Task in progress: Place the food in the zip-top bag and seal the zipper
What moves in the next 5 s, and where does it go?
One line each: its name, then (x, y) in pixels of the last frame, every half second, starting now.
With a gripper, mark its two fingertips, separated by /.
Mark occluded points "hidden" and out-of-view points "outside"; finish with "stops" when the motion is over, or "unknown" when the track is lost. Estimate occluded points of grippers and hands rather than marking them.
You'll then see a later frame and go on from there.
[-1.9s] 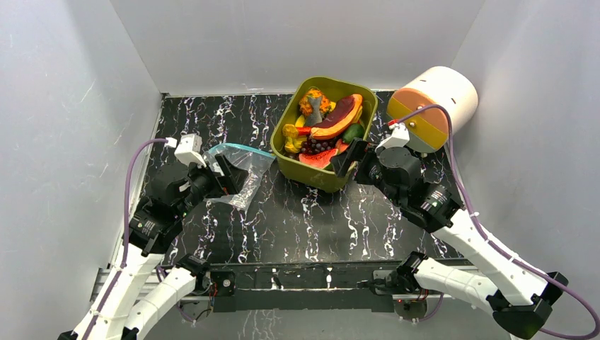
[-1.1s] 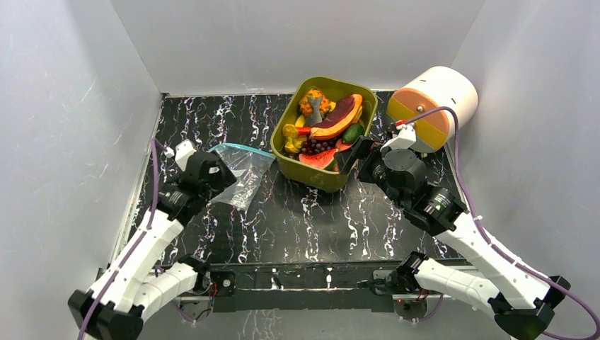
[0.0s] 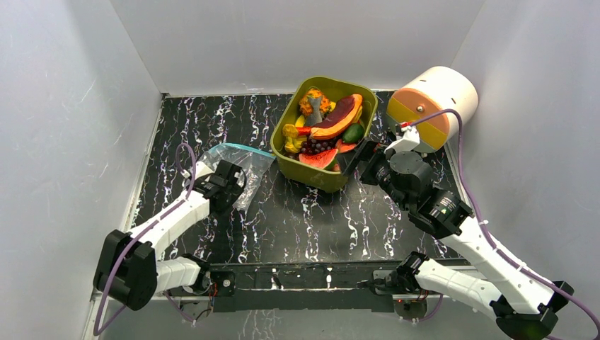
clear zip-top bag with blue zipper: (236, 174) (231, 175) (224, 177) (205, 184) (226, 191) (246, 197) (249, 190) (255, 182) (265, 175) (270, 171) (266, 175)
robot's left gripper: (225, 204)/(234, 194) (229, 202)/(229, 202) (219, 192)/(219, 192) (211, 188)/(211, 188) (227, 192)/(227, 192) (241, 190)/(241, 190) (236, 188)/(245, 188) (230, 185)/(242, 199) (241, 202)/(250, 223) (243, 203)/(251, 224) (247, 207)/(251, 220)
robot's right gripper: (337, 156)/(361, 161) (336, 159)/(360, 164) (333, 167)/(356, 167) (320, 177)/(337, 171) (289, 199)/(300, 185) (265, 223)/(271, 202) (273, 213)/(273, 213) (279, 201)/(279, 201) (285, 171)/(285, 171) (280, 177)/(280, 177) (279, 177)/(279, 177)

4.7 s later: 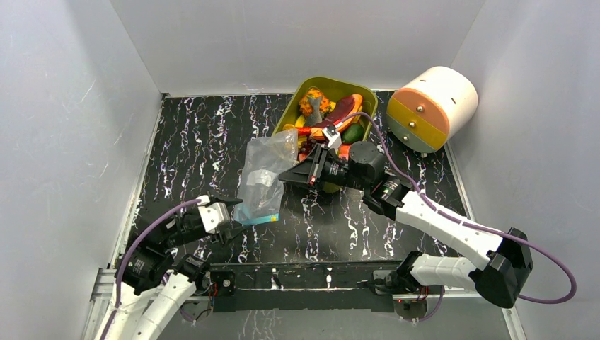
clear zip-top bag with blue zipper: (265, 175) (267, 176) (269, 177) (271, 178) (267, 180) (262, 185) (252, 197) (250, 206) (256, 207) (267, 205) (278, 199)
robot's left gripper: (244, 203)/(251, 223) (248, 209)/(250, 218) (250, 214)/(250, 214) (252, 210)/(252, 210) (255, 194)/(255, 194) (255, 194)/(255, 194) (244, 194)/(244, 194) (245, 201)/(245, 201) (258, 207)/(258, 207) (252, 207)/(252, 207) (253, 200)/(258, 202)
robot's right gripper: (279, 177)/(279, 177) (279, 177)/(279, 177) (282, 176)/(284, 178) (301, 174)/(313, 175) (274, 194)/(286, 186) (252, 204)/(264, 195) (268, 194)/(268, 193) (278, 201)/(278, 201) (256, 206)/(266, 203) (289, 196)/(292, 196) (285, 196)/(285, 196)

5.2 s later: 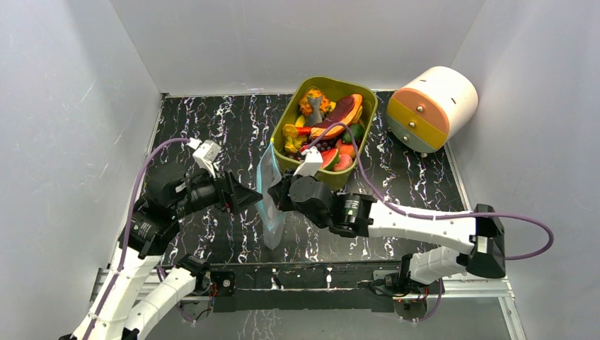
clear zip-top bag with blue zipper: (272, 195) (260, 199) (258, 194) (256, 201) (254, 202) (254, 202) (257, 210) (255, 210) (254, 209) (253, 208) (249, 205)
robot's left gripper: (249, 189)/(262, 195) (248, 187)/(251, 187) (239, 182)/(239, 182) (246, 190)/(246, 190) (247, 189)/(247, 189) (251, 188)/(251, 188) (259, 199)/(259, 199) (259, 198)/(259, 198) (259, 198)/(259, 198) (257, 196)/(257, 196) (254, 193)/(254, 193)
robot's right gripper: (269, 191)/(269, 191) (260, 192)/(260, 192) (289, 204)/(289, 204) (274, 209)/(286, 206) (271, 197)/(289, 186) (314, 152)/(327, 148) (330, 149)/(342, 147) (325, 148)/(335, 148) (327, 152)/(333, 151) (330, 146)/(331, 146) (343, 136)/(344, 136)

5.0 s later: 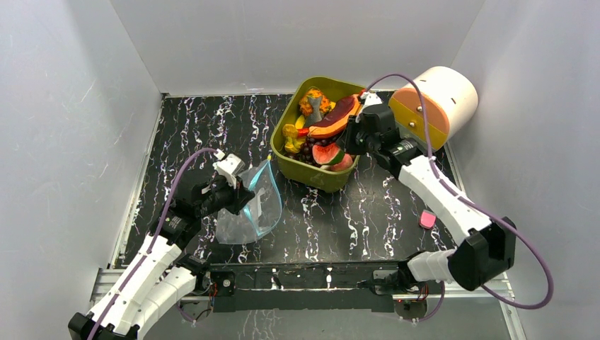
clear zip-top bag with blue zipper: (249, 205) (248, 204) (248, 204) (249, 203) (251, 202) (252, 200) (252, 204) (254, 206) (255, 207) (260, 196) (262, 204)
toy watermelon slice: (328, 154) (327, 145) (312, 174) (301, 186) (292, 196) (283, 199) (275, 201) (270, 200) (266, 202) (264, 202) (269, 201)
robot's left gripper: (254, 193)/(254, 193) (254, 192)/(254, 192) (254, 192)/(254, 192) (256, 192)/(256, 192) (259, 194)/(259, 194) (262, 194)/(262, 194) (264, 196)/(264, 196) (266, 196)/(266, 196) stops
robot's right gripper: (339, 143)/(340, 143) (343, 135)/(344, 135) (328, 163)/(329, 162) (308, 184)/(309, 184) (301, 186)/(302, 186) (293, 187)/(294, 186) (283, 190)/(284, 190) (291, 187)/(292, 187) (272, 198)/(273, 198) (278, 194)/(279, 194) (284, 193)/(285, 193)

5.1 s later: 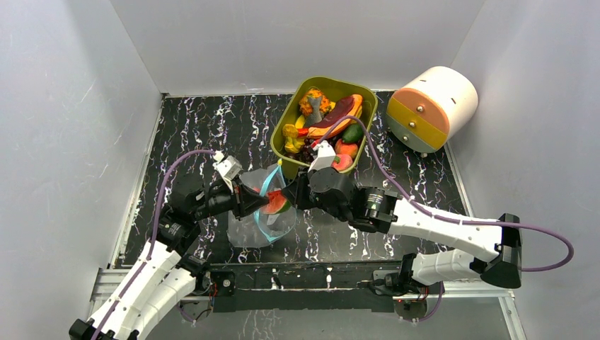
clear zip-top bag with blue zipper: (262, 207) (263, 206) (263, 208) (262, 211) (269, 218) (268, 211) (265, 209) stops
toy watermelon slice: (271, 201) (266, 199) (263, 192) (262, 192) (269, 219) (258, 223) stops
robot's right gripper: (284, 192)/(285, 192) (275, 195)/(276, 194) (279, 190)/(280, 189) (274, 184)/(277, 184) (280, 188)/(290, 186) (301, 176)/(314, 172) (324, 153)/(337, 151) (314, 137)/(325, 131) (321, 134)/(333, 122) (329, 135)/(336, 121) (331, 136)/(336, 123)

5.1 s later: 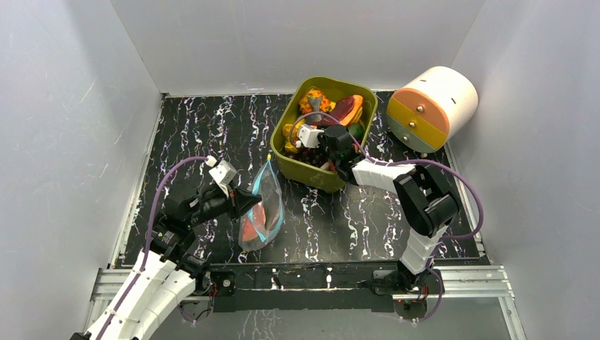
clear zip-top bag with blue zipper: (262, 208) (261, 208) (260, 208) (261, 206) (261, 197) (253, 182) (254, 189) (263, 194) (270, 200) (270, 201) (275, 206)
toy watermelon slice: (254, 222) (254, 222) (253, 222) (254, 221) (256, 214) (248, 195) (247, 205) (253, 208) (258, 216) (260, 216) (263, 221)
maroon and orange toy meat slab: (337, 116) (337, 115) (341, 107) (331, 114) (326, 131) (315, 139) (306, 150) (299, 165) (289, 180) (282, 186) (279, 195)
robot's left gripper: (261, 197)/(261, 197) (261, 197)/(261, 197) (260, 196)/(260, 196) (260, 195)/(260, 195) (259, 189)/(259, 189) (248, 169)/(248, 169) (251, 175)/(251, 175) (256, 179)/(256, 179) (262, 184)/(262, 184) stops
robot's right gripper: (332, 132)/(334, 126) (334, 122)/(336, 117) (336, 112)/(341, 108) (333, 120)/(338, 117) (332, 142)/(336, 139) (325, 145)/(328, 143) (317, 153)/(318, 153) (310, 168)/(313, 168) (292, 185)/(296, 184) (283, 193)/(287, 192) (280, 206)/(285, 204)

